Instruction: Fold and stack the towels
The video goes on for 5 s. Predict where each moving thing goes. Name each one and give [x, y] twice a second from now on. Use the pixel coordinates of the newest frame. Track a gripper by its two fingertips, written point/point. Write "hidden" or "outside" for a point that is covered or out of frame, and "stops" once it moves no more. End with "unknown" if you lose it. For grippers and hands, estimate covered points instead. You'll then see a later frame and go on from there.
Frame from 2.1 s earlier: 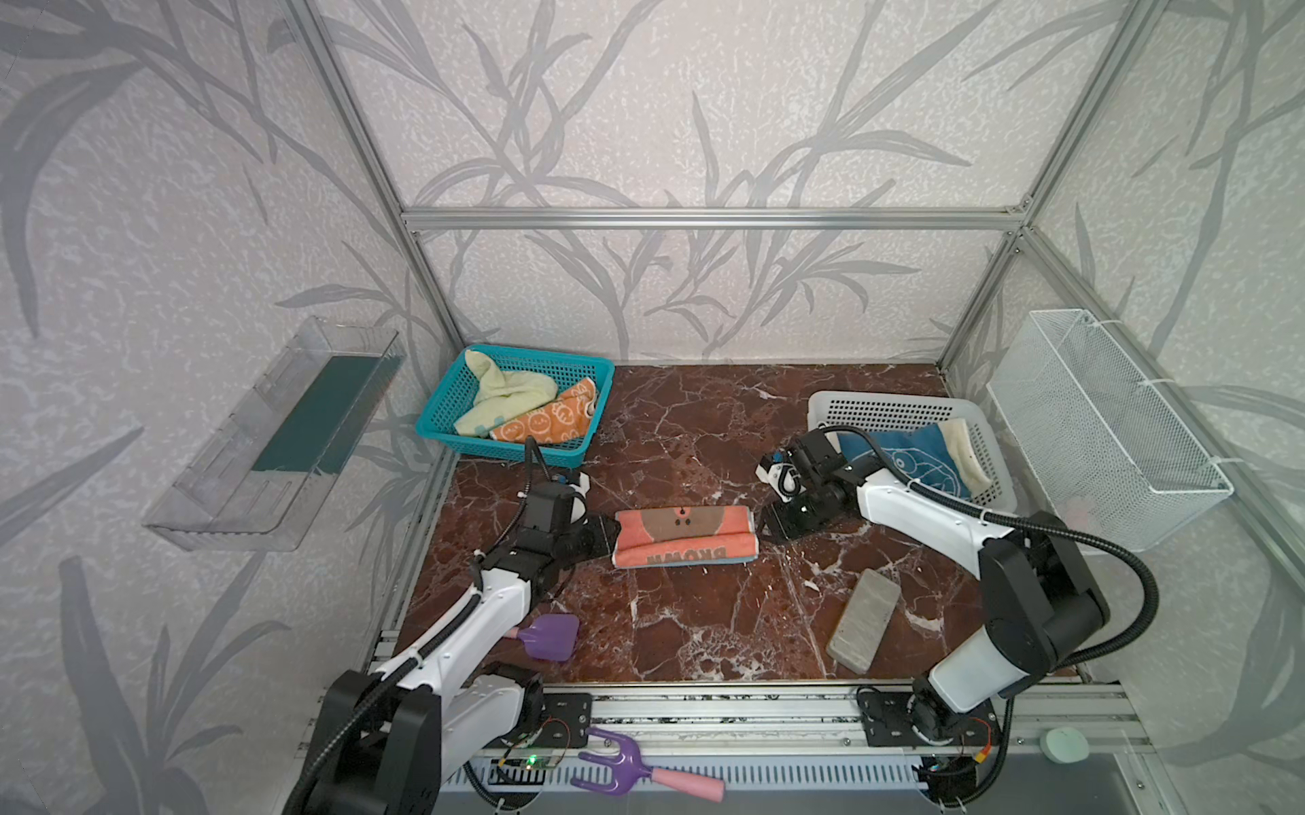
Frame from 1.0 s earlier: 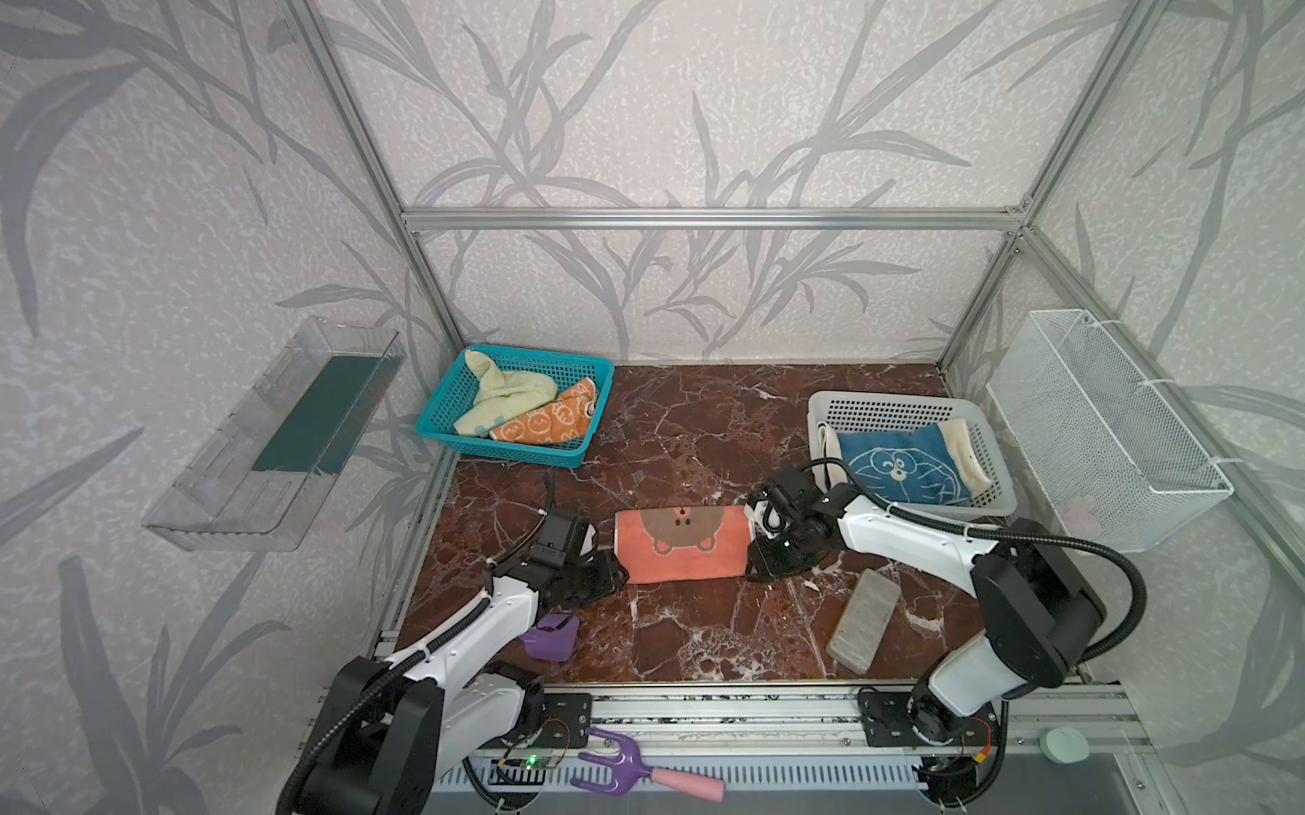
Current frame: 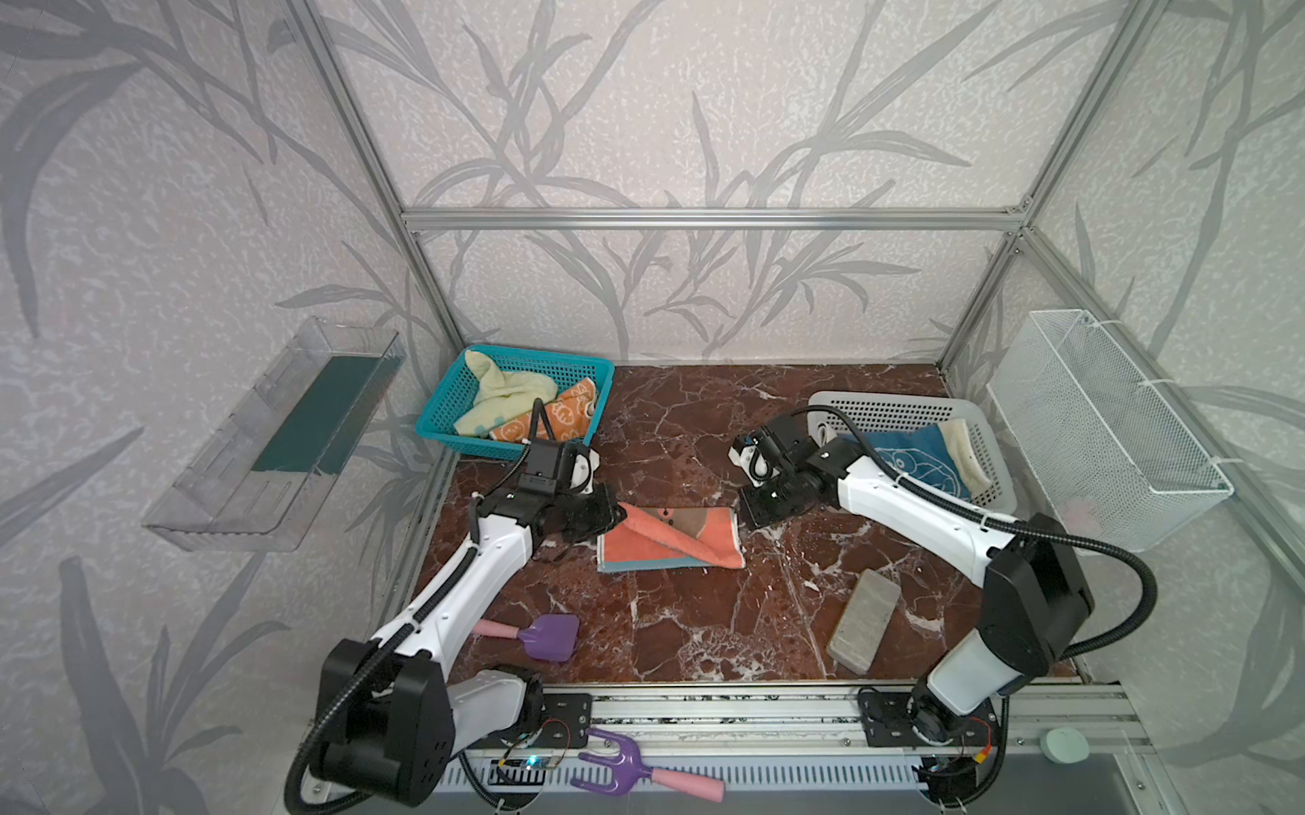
coral bear towel: [673, 538] [671, 542] [669, 544] [672, 515] [676, 491] [684, 500] [705, 518] [702, 460] [710, 503] [710, 522] [691, 487]
robot's left gripper: [625, 514]/[625, 514] [628, 534]/[628, 534] [625, 548]/[625, 548] [611, 494]/[611, 494] [618, 458]/[618, 458] [631, 487]/[631, 487] [642, 501]/[642, 501] [651, 428]/[651, 428] [625, 468]/[625, 468] [635, 482]/[635, 482] [637, 438]/[637, 438]
robot's right gripper: [741, 517]/[742, 517] [729, 558]/[750, 554] [728, 573]/[733, 572] [728, 509]/[729, 509] [729, 445]/[730, 445] [752, 483]/[753, 482] [778, 507]/[778, 507] [761, 439]/[761, 439] [806, 476]/[807, 475] [785, 471]/[786, 471] [748, 432]/[749, 432]

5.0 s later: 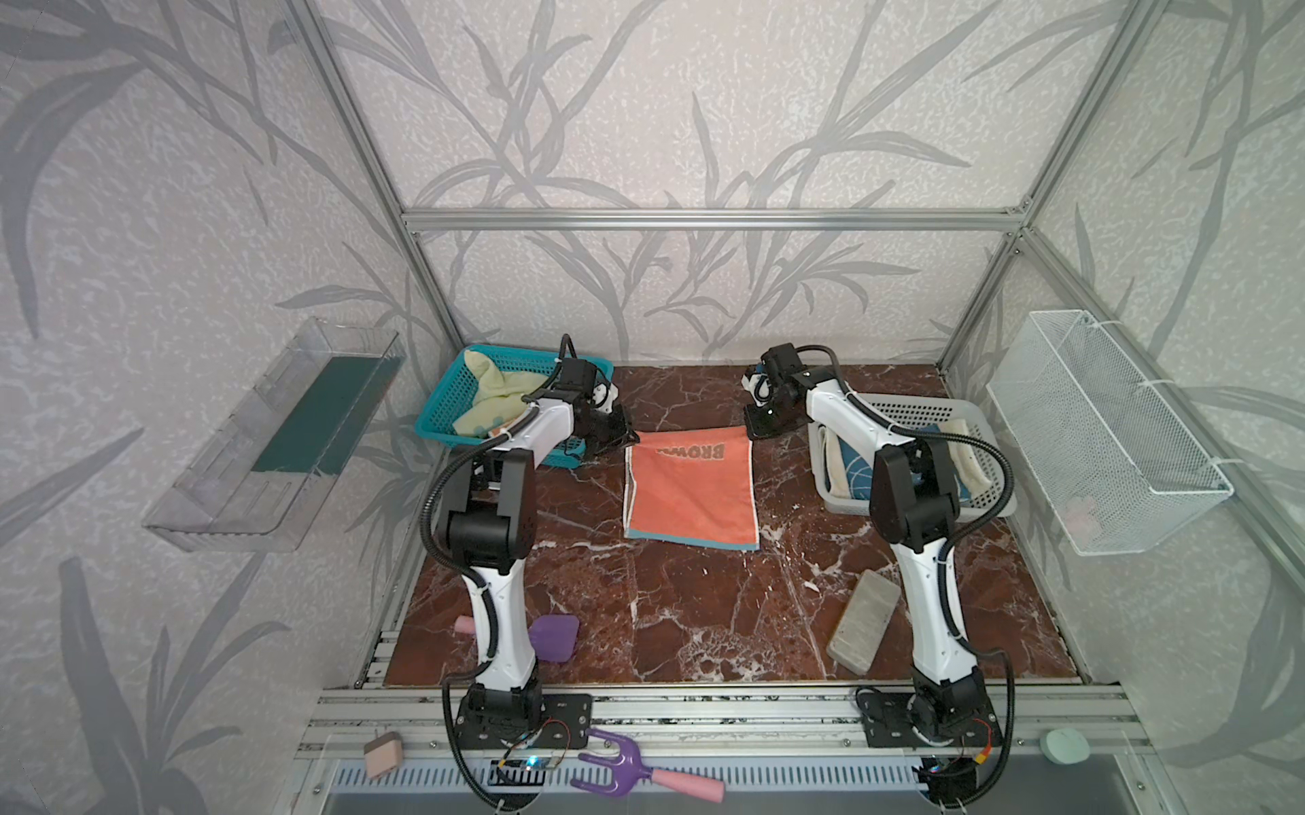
coral bear towel: [691, 487] [689, 478] [691, 497] [692, 506] [693, 511] [693, 516] [694, 521] [697, 526] [693, 511] [807, 435] [871, 441]
robot's left gripper: [637, 438]/[637, 438] [638, 438]/[638, 438] [634, 480]/[634, 480] [631, 472]/[631, 472] [632, 525]/[632, 525] [620, 535]/[629, 530] [649, 504]/[658, 503] [693, 525]/[700, 524] [677, 523]/[686, 521] [656, 508]/[664, 507] [654, 519]/[663, 518]
robot's right gripper: [748, 432]/[749, 432] [748, 434]/[749, 434] [753, 477]/[754, 477] [758, 470]/[759, 470] [764, 523]/[764, 523] [758, 542]/[775, 541] [746, 519]/[779, 522] [718, 514]/[743, 517] [719, 487]/[721, 487] [860, 400]/[862, 400] [904, 426]/[906, 425]

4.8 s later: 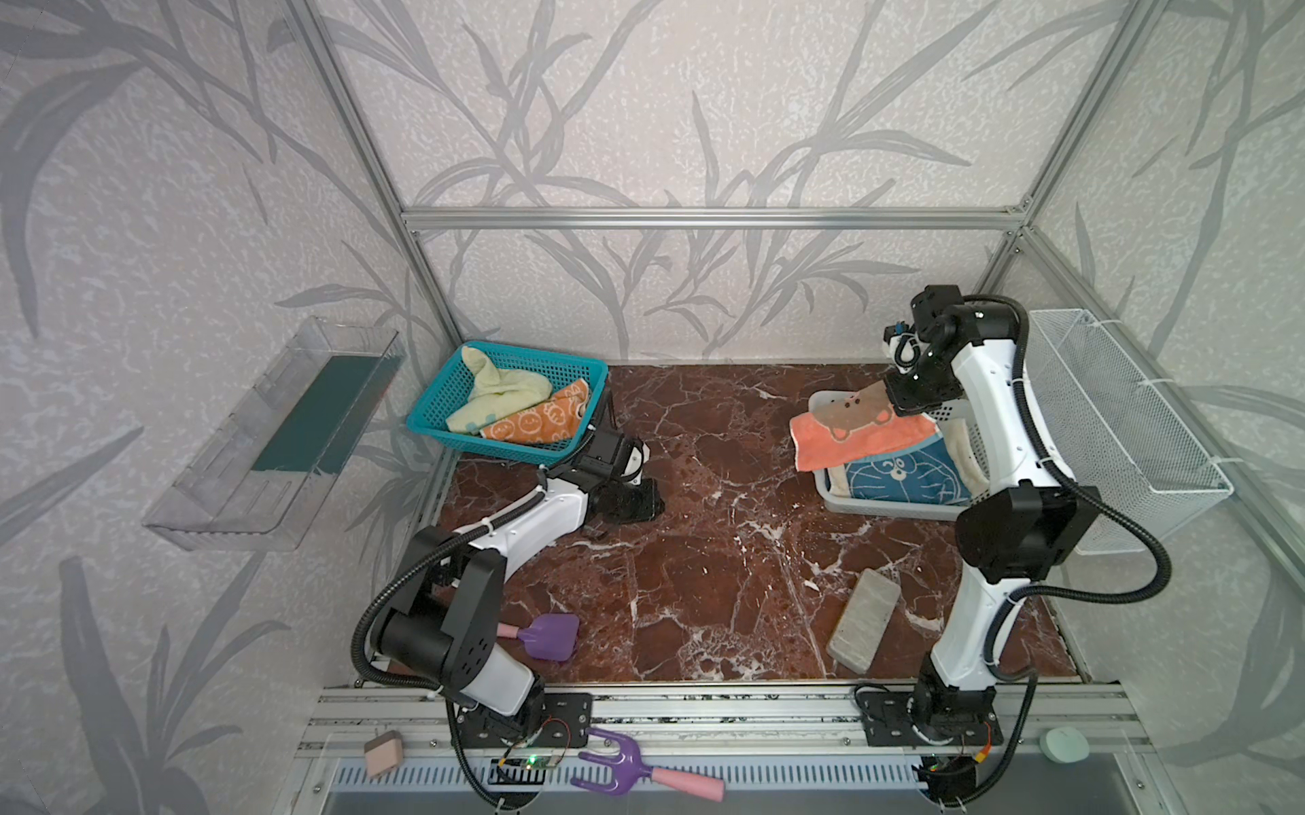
coral bear towel: [862, 430] [883, 458] [890, 461] stops
orange bunny-print towel: [540, 416] [540, 416] [540, 416] [540, 416] [541, 416] [544, 418] [567, 320] [663, 367] [690, 462] [675, 499] [677, 497]
robot's left gripper: [656, 510]/[665, 509] [654, 524]/[663, 523] [654, 519]/[662, 518] [596, 410]/[616, 408] [546, 390]/[569, 386] [576, 408]/[576, 408] [542, 296]/[542, 296] [653, 309]/[653, 309] [616, 444]/[633, 438] [638, 488]/[654, 485] [620, 532]/[638, 526]
robot's right gripper: [901, 412]/[903, 411] [902, 445]/[904, 444] [921, 458]/[925, 458] [886, 411]/[921, 403] [767, 424]/[795, 412] [749, 435]/[775, 424] [756, 428]/[784, 418] [780, 430]/[810, 422] [754, 496]/[781, 489] [706, 526]/[724, 514] [682, 547]/[700, 518]

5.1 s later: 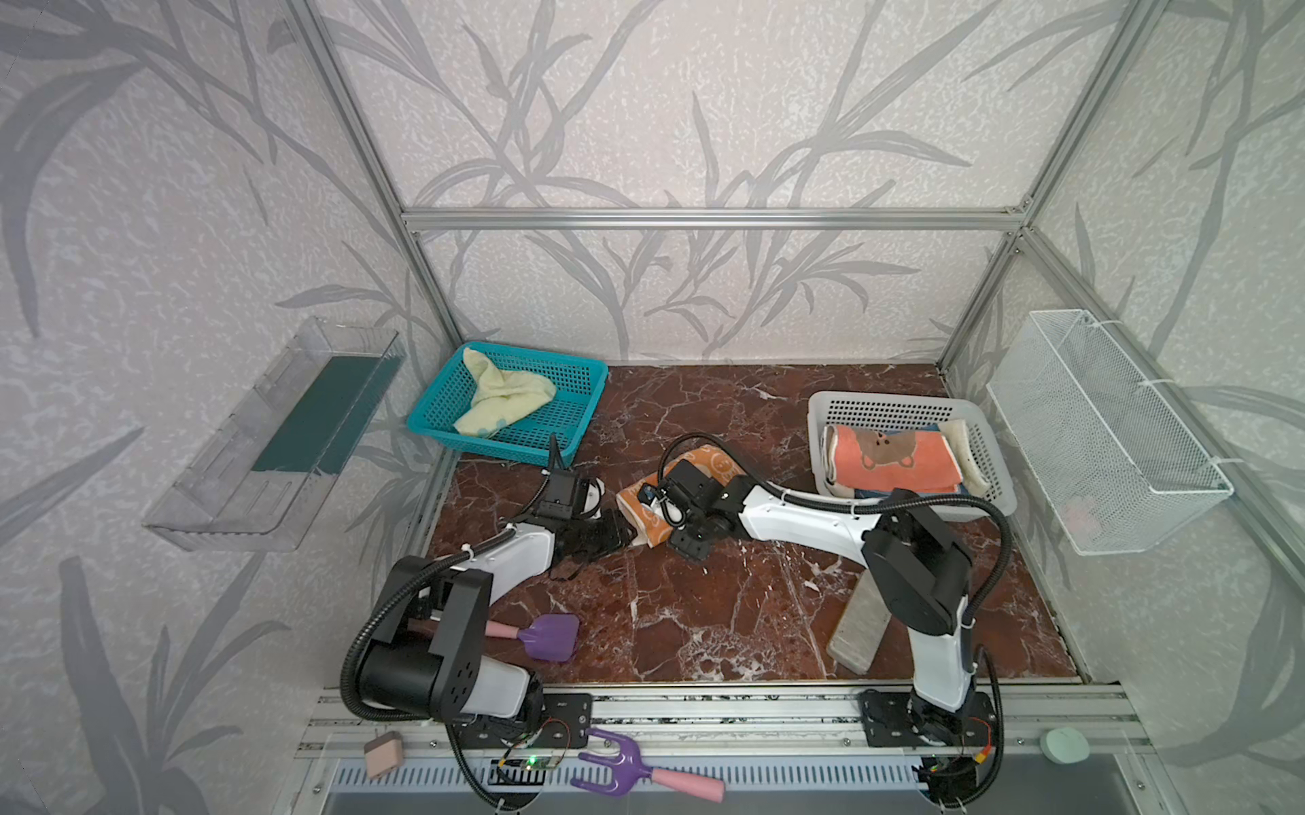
orange bunny-print towel: [677, 497] [681, 491] [677, 495] [705, 447] [669, 509] [669, 509] [669, 509] [669, 509] [669, 509] [677, 513] [686, 506]
robot's left gripper: [619, 541]/[636, 533] [633, 530]/[644, 521] [646, 516]/[646, 516] [658, 493]/[658, 493] [607, 543]/[617, 537] [681, 511]/[700, 521] [711, 494]/[728, 507] [715, 484]/[738, 502] [717, 495]/[721, 498] [704, 479]/[704, 479] [648, 443]/[648, 443]
robot's right gripper: [677, 545]/[693, 514] [678, 505]/[678, 503] [693, 459]/[693, 459] [713, 371]/[715, 369] [700, 484]/[720, 473] [746, 455]/[769, 449] [745, 484]/[767, 478] [740, 488]/[758, 482] [744, 487]/[744, 487] [758, 486]/[759, 485] [798, 454]/[799, 454]

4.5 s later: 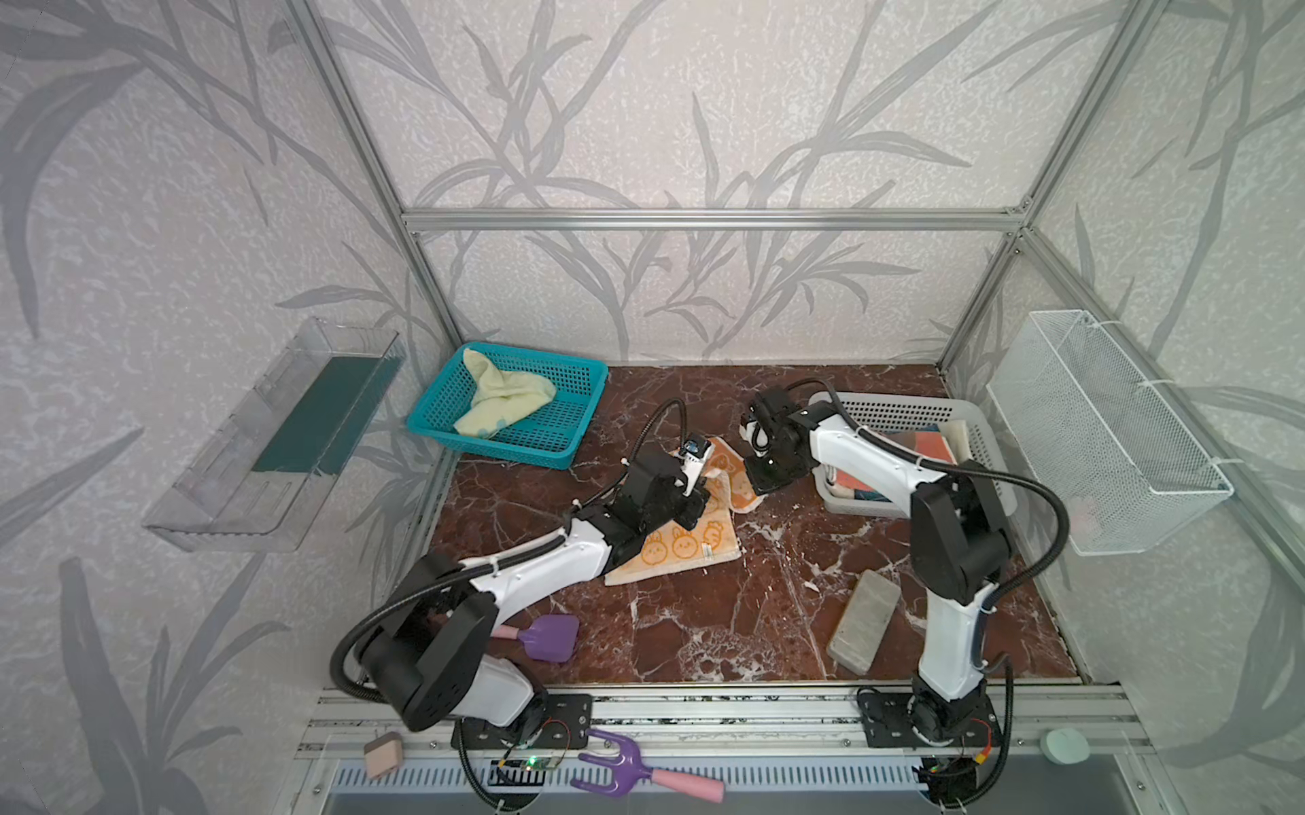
orange bunny-print towel: [677, 513] [686, 506] [695, 499] [704, 491] [704, 500] [708, 511] [704, 512] [700, 510] [699, 522] [701, 526] [701, 532]
white plastic basket: [909, 452] [909, 452] [909, 452] [909, 452] [909, 452] [909, 452] [927, 454] stops
robot's left gripper: [705, 479]/[705, 479] [648, 443]/[648, 443] [641, 392]/[641, 392] [638, 375]/[638, 375] [639, 409]/[639, 409] [649, 444]/[649, 444] [649, 503]/[649, 503] [642, 459]/[642, 459] [640, 528]/[640, 528] [644, 532]/[644, 532] [653, 571]/[653, 571]
robot's right gripper: [758, 486]/[759, 485] [798, 454]/[799, 454] [840, 388]/[841, 388] [769, 371]/[770, 370] [738, 398]/[739, 398] [759, 431]/[759, 431] [755, 490]/[755, 490] [752, 452]/[753, 452] [759, 512]/[760, 512] [763, 513]/[764, 513] [774, 544]/[775, 544]

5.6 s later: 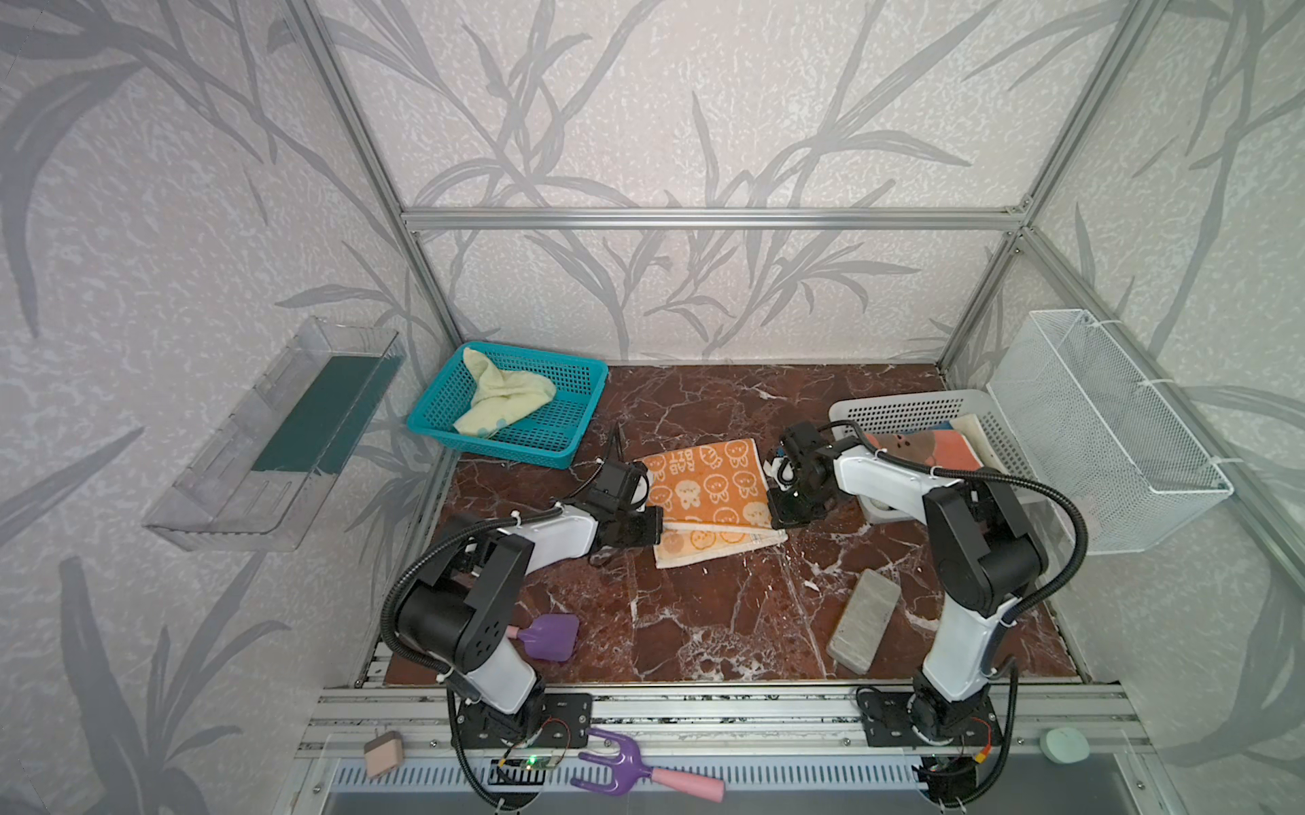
orange bunny-print towel: [712, 501] [716, 507] [720, 520] [722, 520] [718, 522] [708, 528] [704, 532] [703, 526] stops
robot's left gripper: [658, 530]/[658, 530] [661, 528]/[661, 528] [667, 563]/[672, 563] [647, 564]/[664, 565] [676, 560]/[690, 560] [636, 560]/[656, 560] [632, 481]/[651, 476] [638, 480]/[653, 476] [652, 469]/[652, 469] [653, 454]/[653, 454] [644, 484]/[644, 484]
robot's right gripper: [775, 526]/[776, 526] [781, 509]/[782, 509] [789, 539]/[790, 539] [799, 525]/[819, 521] [786, 545]/[790, 544] [762, 561]/[781, 555] [758, 470]/[777, 469] [750, 478]/[762, 478] [754, 469]/[755, 469] [757, 448]/[757, 448] [761, 485]/[762, 485]

